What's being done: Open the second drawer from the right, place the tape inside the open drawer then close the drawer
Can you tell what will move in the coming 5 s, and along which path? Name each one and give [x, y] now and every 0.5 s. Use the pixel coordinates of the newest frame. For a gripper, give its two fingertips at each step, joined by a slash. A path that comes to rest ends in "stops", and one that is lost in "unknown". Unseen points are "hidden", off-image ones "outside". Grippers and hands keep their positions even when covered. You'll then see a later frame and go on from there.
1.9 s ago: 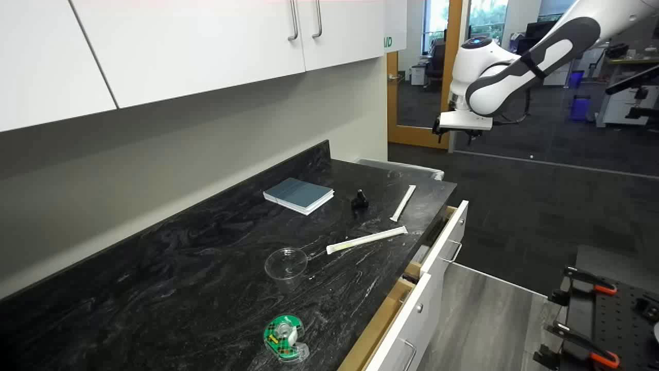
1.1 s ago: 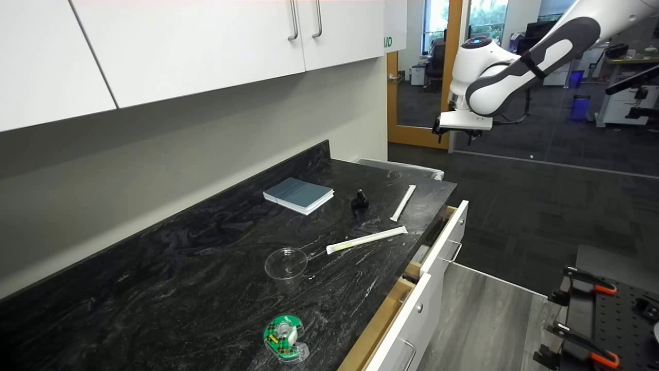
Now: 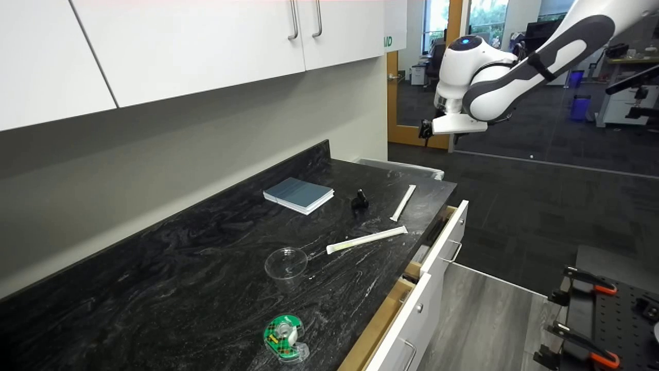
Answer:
gripper: [453, 142]/[427, 144] [444, 146]/[419, 154] [445, 149]/[419, 158] [422, 183]/[399, 195] [438, 234]/[421, 263] [455, 275]/[449, 318] [456, 288]/[453, 335] [472, 361]/outside outside outside outside

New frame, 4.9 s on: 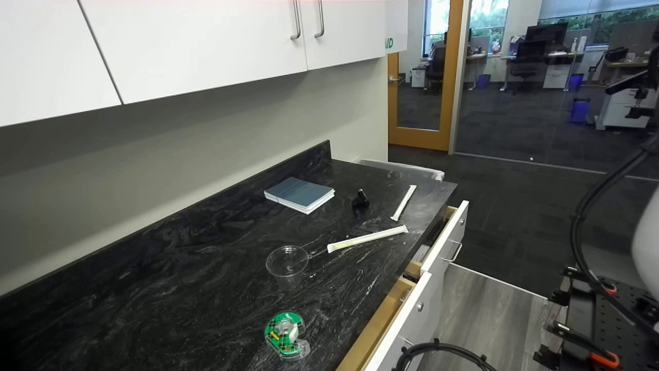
gripper: outside outside outside outside outside [415, 360]/outside [404, 352]/outside [402, 355]/outside [403, 368]/outside outside outside

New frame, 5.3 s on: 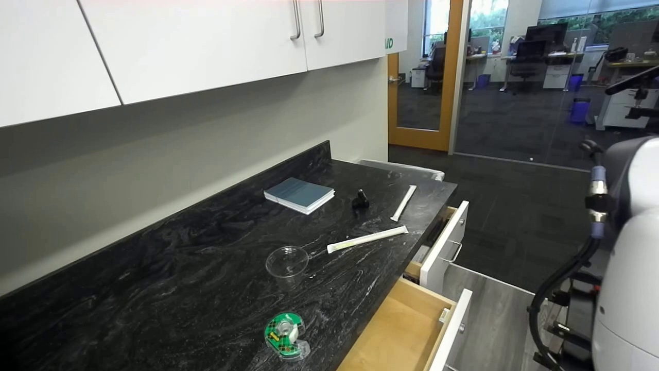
wooden drawer with white front: [408, 335] [416, 338] [425, 341] stops
gripper: outside outside outside outside outside outside [449, 346]/outside [414, 282]/[386, 329] [407, 278]/[374, 320] [360, 254]/[324, 279] [334, 271]/[293, 287]

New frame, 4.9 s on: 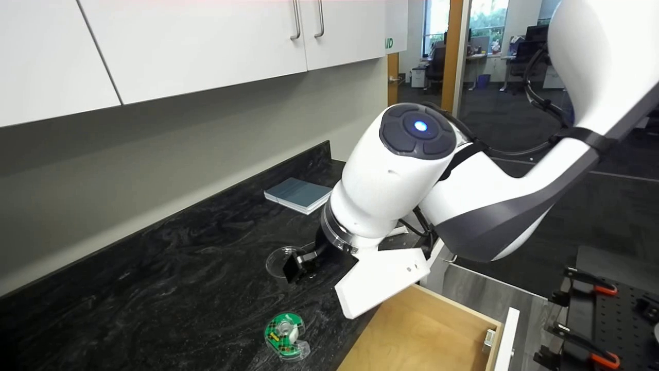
green plaid tape dispenser: [286, 336] [286, 336] [286, 336] [286, 336] [286, 336] [286, 336] [286, 336] [286, 338] [281, 343] [307, 343] [356, 339]
gripper: [337, 260]/[297, 279] [345, 299]/[300, 317] [334, 298]/[294, 326] [330, 293]/[293, 321] [316, 287]/[285, 315] [303, 298]/[274, 328] [296, 312]/[268, 346] [292, 316]/[266, 347] [290, 318]/[265, 347] [294, 314]/[257, 340] [356, 303]/[316, 318]

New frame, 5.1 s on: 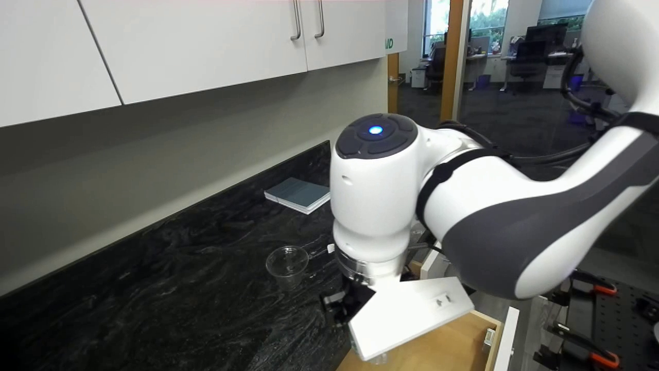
green plaid tape dispenser: [369, 338] [406, 334] [410, 338] [423, 345] [424, 355] [408, 355] [407, 360] hidden [409, 363] stops
gripper: [383, 308]/[344, 325] [421, 307]/[384, 327] [418, 319]/[383, 330] [434, 328]/[402, 331] [438, 349]/[407, 353] [419, 345]/[389, 348] [425, 351]/[390, 359] [425, 356]/outside [450, 363]/outside outside outside

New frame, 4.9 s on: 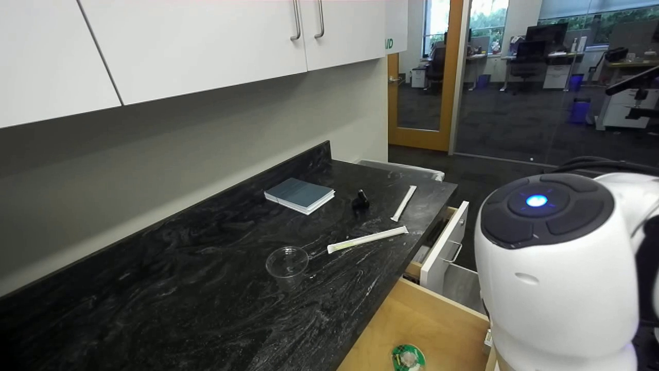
green plaid tape dispenser: [409, 363] [409, 363] [409, 363] [409, 363] [406, 361] [394, 354] [373, 343] hidden hidden hidden hidden
wooden drawer with white front: [428, 342] [428, 342] [428, 342] [428, 342] [427, 341] [419, 338] [407, 334] [398, 331] [392, 329] [384, 326] [378, 324]
gripper: outside outside outside outside outside outside outside outside [407, 363]/[407, 363] [392, 347]/[392, 347] [391, 357]/[391, 357]

